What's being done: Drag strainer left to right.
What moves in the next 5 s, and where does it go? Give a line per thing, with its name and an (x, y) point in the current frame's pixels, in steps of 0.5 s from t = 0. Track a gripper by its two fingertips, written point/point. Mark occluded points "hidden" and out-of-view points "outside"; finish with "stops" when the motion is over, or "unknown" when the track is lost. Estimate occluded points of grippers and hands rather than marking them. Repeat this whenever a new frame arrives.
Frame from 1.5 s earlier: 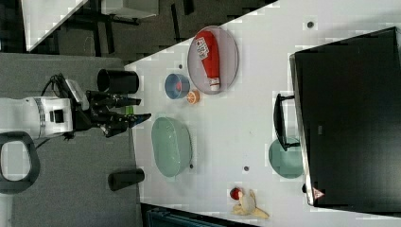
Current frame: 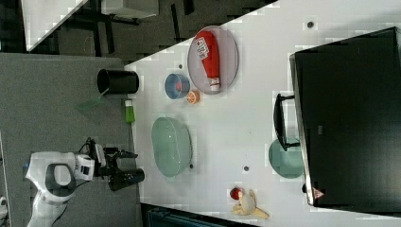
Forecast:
green oval strainer: (171, 147) (171, 147) (171, 147) (172, 146) (173, 146) (180, 142) (197, 140) (208, 138) (219, 136) (230, 134) (235, 135)
black robot gripper: (138, 156)/(135, 177) (154, 145)/(154, 167) (164, 139)/(167, 161) (172, 136)/(175, 161) (179, 133)/(183, 159) (186, 128)/(189, 154) (206, 124)/(208, 151) (220, 122)/(222, 150) (234, 119)/(235, 150) (247, 116)/(248, 149) (239, 118)/(243, 147)

